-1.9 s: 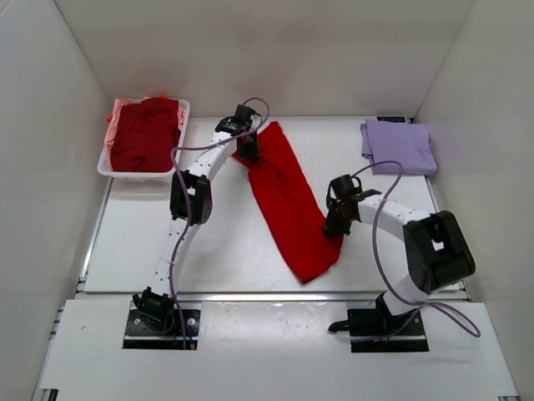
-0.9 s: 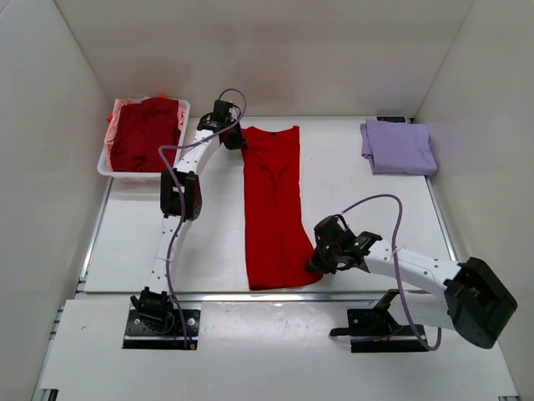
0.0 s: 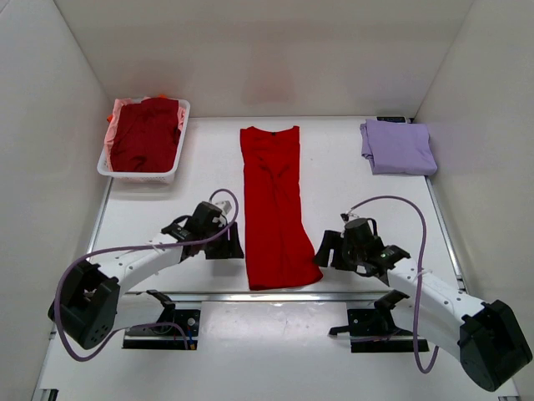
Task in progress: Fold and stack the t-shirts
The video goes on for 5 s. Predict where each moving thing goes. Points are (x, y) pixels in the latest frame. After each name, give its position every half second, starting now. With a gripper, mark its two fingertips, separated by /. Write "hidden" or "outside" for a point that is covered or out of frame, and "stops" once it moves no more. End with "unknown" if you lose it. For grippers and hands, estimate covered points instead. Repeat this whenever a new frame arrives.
red t-shirt: (275, 211) (275, 211) (275, 217) (273, 204) (274, 189) (274, 188) (274, 188) (274, 187) (272, 189) (270, 206) (270, 206)
robot's left gripper: (229, 256)/(243, 255) (245, 275)/(258, 274) (252, 288)/(252, 288) (245, 231)/(245, 231) (246, 202)/(246, 202) (240, 194)/(247, 188) (231, 218)/(240, 211) (245, 227)/(250, 224) (247, 220)/(247, 220) (231, 239)/(241, 234) (232, 216)/(242, 211)
robot's right gripper: (313, 260)/(331, 263) (304, 269)/(316, 271) (304, 289)/(306, 289) (299, 244)/(301, 244) (303, 204)/(304, 204) (303, 184)/(318, 186) (299, 233)/(315, 237) (297, 234)/(300, 236) (300, 222)/(301, 223) (304, 245)/(316, 251) (301, 221)/(312, 226)

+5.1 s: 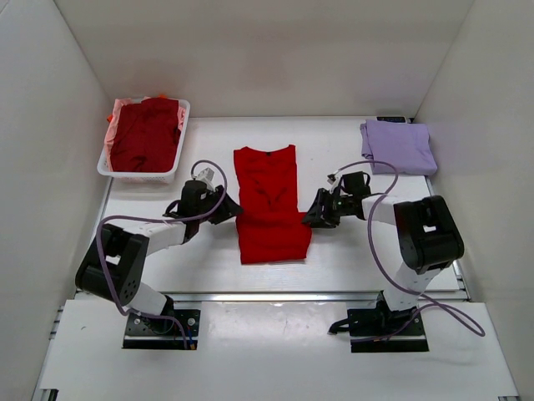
red t-shirt: (270, 206) (270, 201) (269, 197) (269, 197) (269, 198) (269, 201) (270, 211) (270, 213) (271, 196) (269, 188) (267, 187)
robot's left gripper: (235, 213)/(243, 209) (241, 204)/(241, 204) (239, 187)/(239, 187) (232, 199)/(240, 194) (235, 234)/(245, 229) (248, 247)/(254, 243) (238, 270)/(238, 270) (235, 239)/(235, 239) (239, 160)/(246, 154) (228, 175)/(237, 166) (221, 184)/(228, 175)
robot's right gripper: (302, 221)/(309, 224) (303, 208)/(305, 209) (299, 195)/(301, 195) (300, 197)/(313, 201) (299, 234)/(313, 239) (295, 236)/(303, 239) (293, 271)/(295, 271) (297, 239)/(299, 240) (297, 162)/(306, 168) (298, 179)/(316, 189) (275, 183)/(289, 192)

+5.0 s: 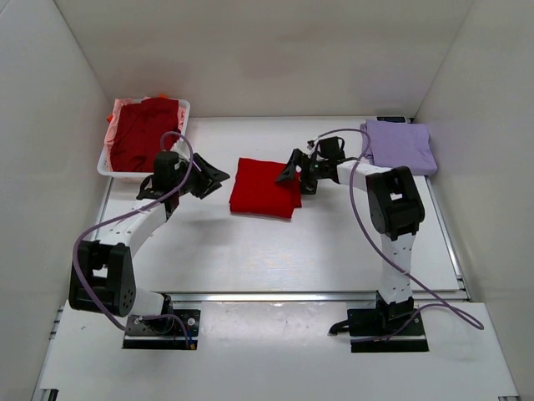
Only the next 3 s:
red t-shirt: (266, 188) (284, 178) (342, 158) (393, 140) (400, 143) stops
robot's left gripper: (221, 184)/(228, 175) (220, 192)/(227, 184) (222, 196)/(229, 187) (225, 195)/(233, 187) (226, 200)/(237, 189) (229, 209)/(247, 199) (220, 204)/(239, 199)
robot's right gripper: (275, 182)/(291, 192) (304, 176)/(307, 176) (363, 151)/(367, 150) (418, 127)/(422, 126) (416, 138)/(422, 138) (413, 121)/(446, 121) (340, 178)/(373, 178)

